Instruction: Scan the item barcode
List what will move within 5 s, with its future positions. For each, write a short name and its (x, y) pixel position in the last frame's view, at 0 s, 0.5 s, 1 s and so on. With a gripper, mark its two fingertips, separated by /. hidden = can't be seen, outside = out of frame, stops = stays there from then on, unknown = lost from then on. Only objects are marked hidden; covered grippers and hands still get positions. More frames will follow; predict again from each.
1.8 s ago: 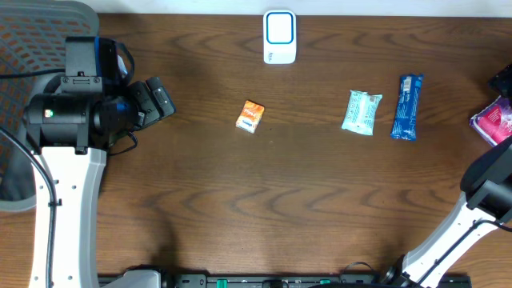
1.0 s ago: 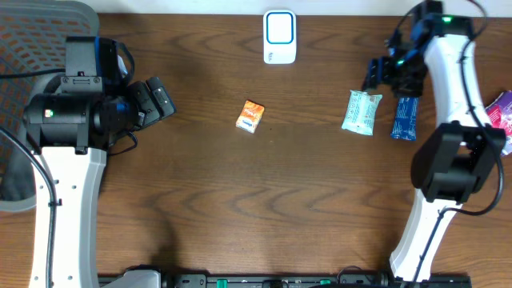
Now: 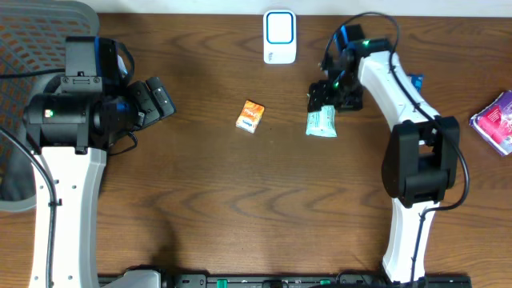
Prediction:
mint green packet: (322, 115) (320, 114) hidden hidden hidden hidden (345, 108) (316, 108) (296, 107) (306, 108) (305, 107)
right gripper: (312, 91)/(310, 110) (324, 98)/(320, 117) (323, 99)/(319, 118) (322, 99)/(318, 118) (326, 102)/(321, 120) (329, 105)/(325, 122) (332, 108)/(328, 123) (309, 104)/(308, 114) (303, 100)/(302, 105) (328, 93)/(325, 102) (314, 92)/(309, 104)

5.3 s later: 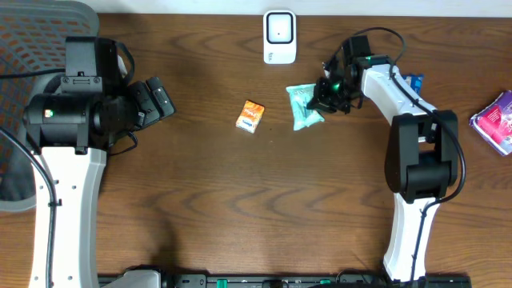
mint green packet: (304, 106) (293, 96) (288, 91) (289, 72) (291, 41) (284, 33) (356, 27) (423, 47) (471, 85) (477, 99) (478, 96)
right gripper: (313, 97)/(309, 108) (300, 69)/(297, 77) (291, 72)/(288, 81) (289, 66)/(288, 76) (291, 39)/(292, 48) (283, 34)/(285, 44) (360, 26)/(362, 36) (427, 44)/(426, 53) (469, 78)/(467, 87) (453, 86)/(451, 95) (412, 80)/(407, 90)

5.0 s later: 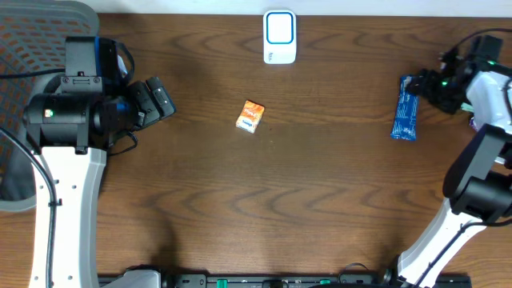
blue Oreo packet: (407, 106) (407, 106) (394, 106) hidden hidden (330, 103) (330, 103) (329, 102) (315, 94) (298, 60) (276, 46)
right gripper: (412, 80)/(407, 90) (408, 98)/(402, 112) (394, 101)/(389, 113) (338, 102)/(337, 119) (314, 100)/(317, 117) (299, 98)/(303, 111) (334, 80)/(331, 97) (333, 95)/(329, 104) (314, 80)/(310, 91) (295, 49)/(294, 65) (273, 40)/(273, 58)

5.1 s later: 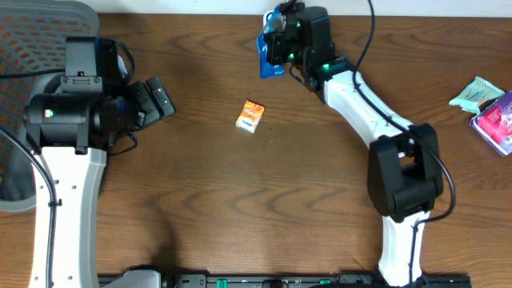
blue Oreo packet: (271, 44) (345, 49) (411, 66) (467, 99) stops
small orange tissue pack: (250, 116) (250, 116) (250, 116) (250, 116) (250, 116) (250, 116) (250, 116) (250, 116) (250, 116) (250, 116) (254, 129)
right gripper: (268, 39)/(269, 58) (345, 38)/(344, 52) (417, 47)/(415, 58) (479, 70)/(478, 82) (445, 62)/(441, 73) (333, 63)/(325, 80) (281, 81)/(280, 101) (250, 104)/(257, 124) (250, 112)/(256, 133) (246, 92)/(251, 113) (252, 103)/(258, 124)

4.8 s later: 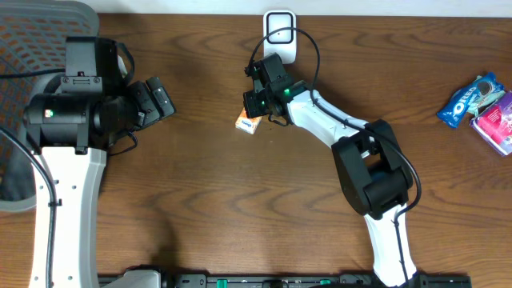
small orange tissue pack: (250, 118) (260, 145) (262, 150) (263, 157) (263, 160) (263, 162) (262, 154) (274, 125) (295, 89) (292, 64) (288, 39)
right gripper: (245, 96)/(250, 117) (263, 113)/(270, 134) (260, 127)/(274, 141) (260, 145)/(276, 155) (262, 149)/(275, 160) (263, 150)/(274, 161) (264, 144)/(271, 154) (281, 119)/(282, 126) (301, 87)/(302, 93) (298, 63)/(299, 69) (295, 39)/(296, 45)

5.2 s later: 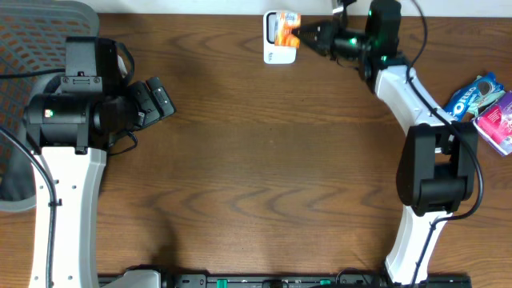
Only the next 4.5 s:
small orange tissue pack: (287, 29) hidden hidden hidden hidden hidden hidden (455, 137) stops
right gripper: (294, 30)/(294, 35) (283, 21)/(290, 23) (264, 18)/(278, 14) (345, 38)/(354, 41) (425, 58)/(429, 68) (450, 68)/(448, 85) (437, 72)/(430, 95) (424, 75)/(412, 106) (418, 73)/(404, 106) (416, 68)/(403, 100)

